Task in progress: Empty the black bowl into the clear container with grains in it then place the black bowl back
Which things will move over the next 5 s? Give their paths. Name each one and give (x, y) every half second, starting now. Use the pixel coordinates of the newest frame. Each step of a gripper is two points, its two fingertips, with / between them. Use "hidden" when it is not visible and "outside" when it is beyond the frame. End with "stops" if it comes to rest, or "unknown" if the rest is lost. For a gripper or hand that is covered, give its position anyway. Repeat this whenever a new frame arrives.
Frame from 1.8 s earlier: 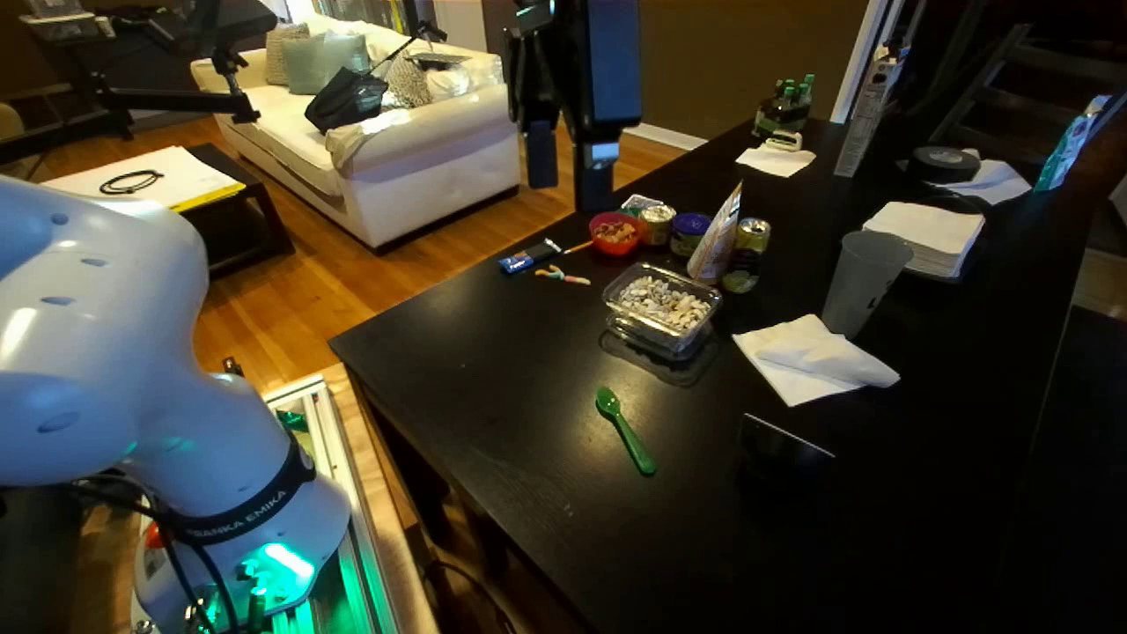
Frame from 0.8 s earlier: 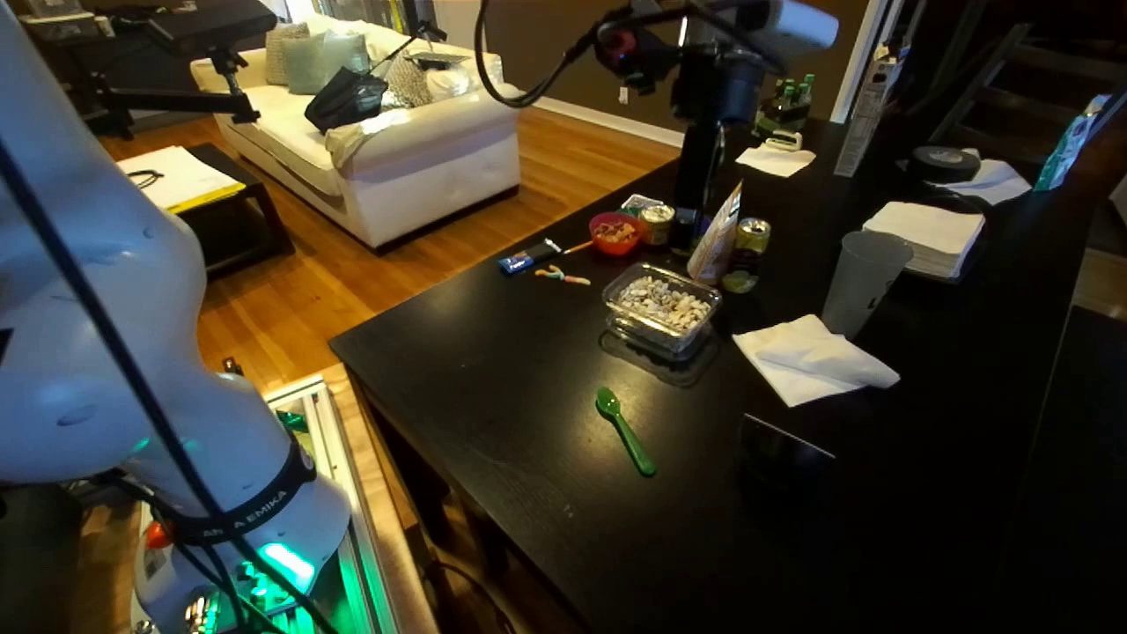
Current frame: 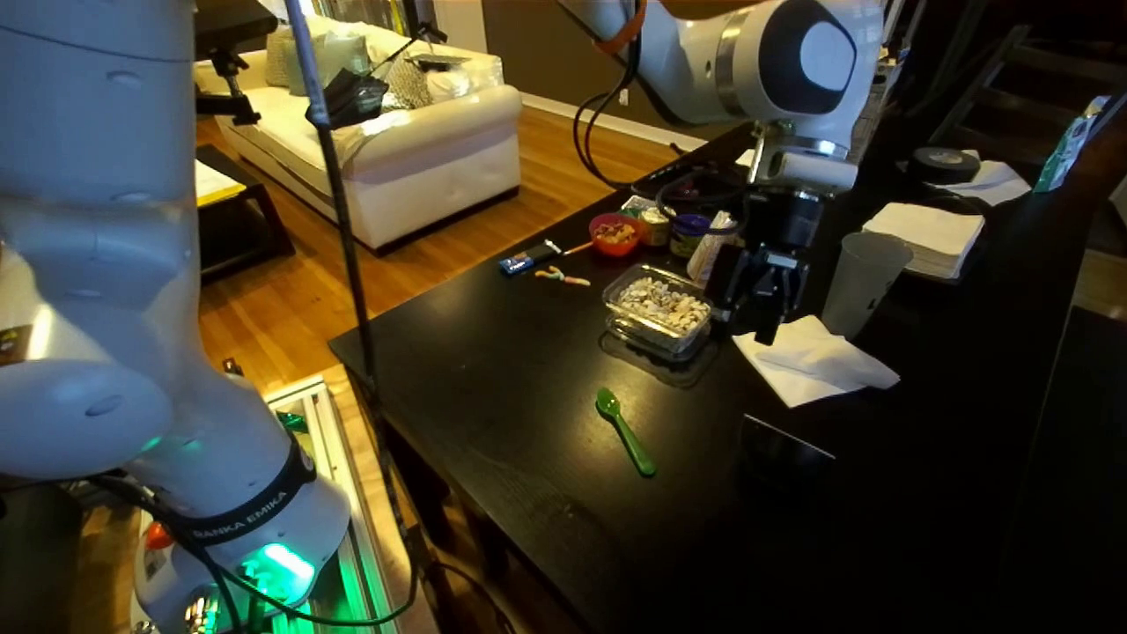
black bowl with white interior: (784, 453) (784, 453) (784, 453) (784, 453) (785, 454) (793, 459) (808, 459) (859, 410) (868, 349) (799, 287) (726, 261)
gripper: (722, 342)/(766, 343) (724, 348)/(767, 349) (756, 395)/(791, 387) (783, 435)/(814, 426) (788, 463)/(808, 457) (795, 463)/(799, 462) (798, 463)/(801, 463) (848, 421)/(851, 418) (868, 368)/(869, 364) (798, 287)/(797, 284) (742, 269)/(740, 267)

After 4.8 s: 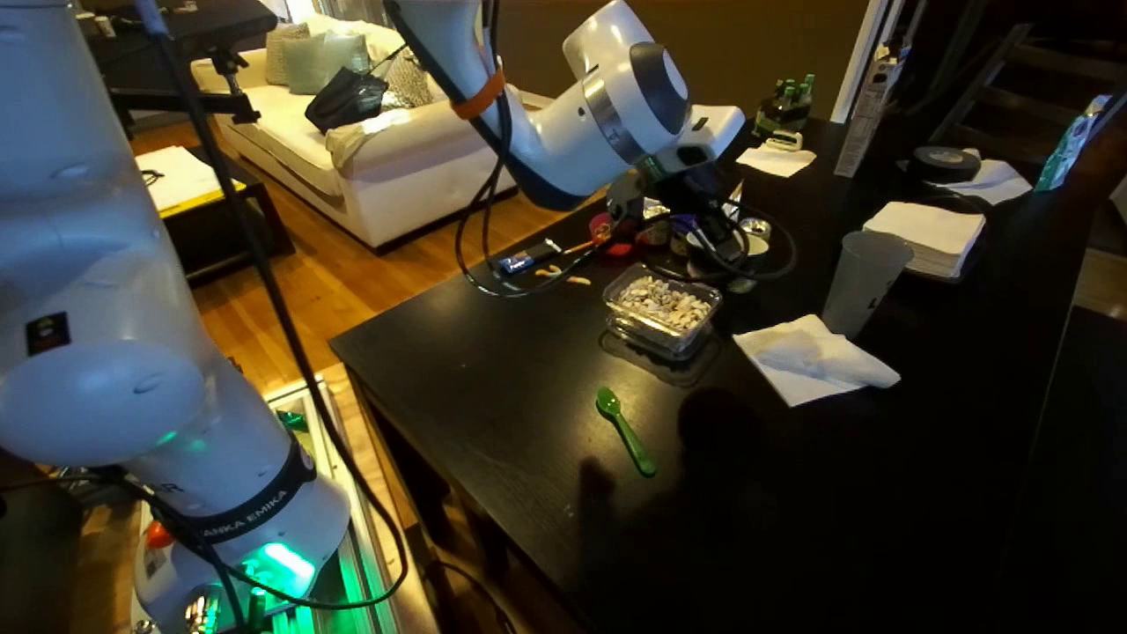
black bowl with white interior: (727, 257) (722, 266) (699, 275) (687, 275) (674, 275) (664, 269) (657, 266) (656, 261) (659, 251) (659, 241) (662, 236)
gripper: (742, 266)/(740, 263) (737, 276)/(736, 273) (710, 287)/(709, 283) (677, 286)/(677, 283) (674, 295)/(675, 291) (661, 295)/(662, 290) (645, 290)/(646, 285) (640, 291)/(642, 287) (635, 282)/(638, 279) (636, 275)/(640, 271) (636, 262)/(639, 259)

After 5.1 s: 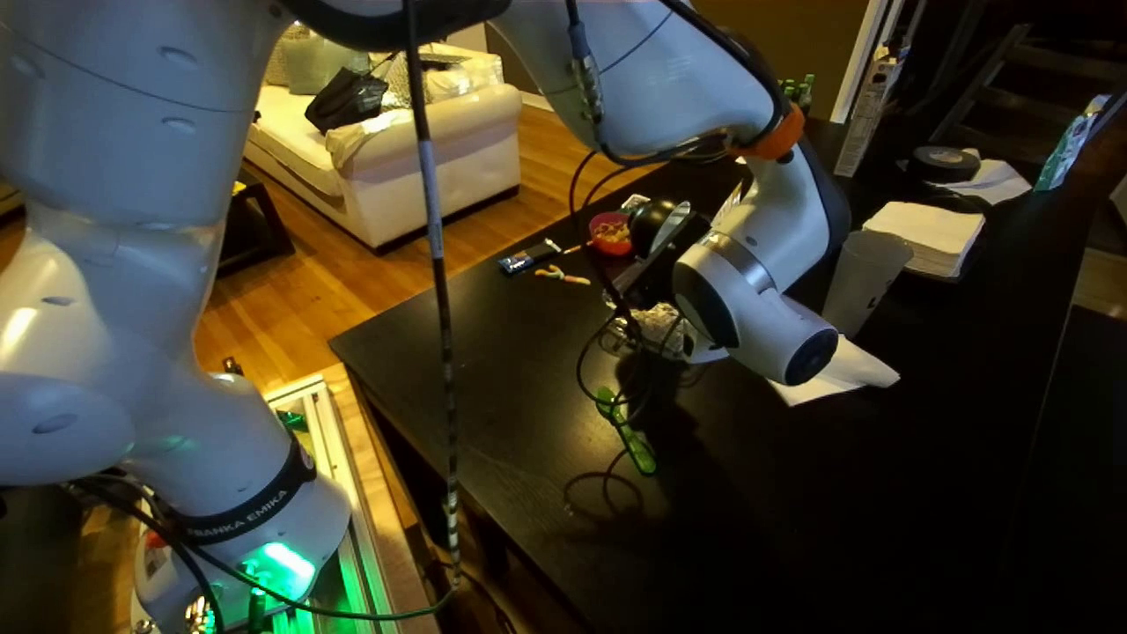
black bowl with white interior: (662, 234) (652, 216) (667, 231) (711, 290) (751, 327) (778, 364) (786, 398) (786, 421) stops
gripper: (638, 264)/(641, 261) (638, 246)/(640, 242) (657, 267)/(658, 263) (713, 317)/(714, 312) (776, 374)/(776, 369) (782, 388)/(782, 383) (789, 431)/(790, 426) (788, 449)/(788, 444) (791, 450)/(792, 441) (815, 466)/(813, 426) (802, 413)/(781, 357)

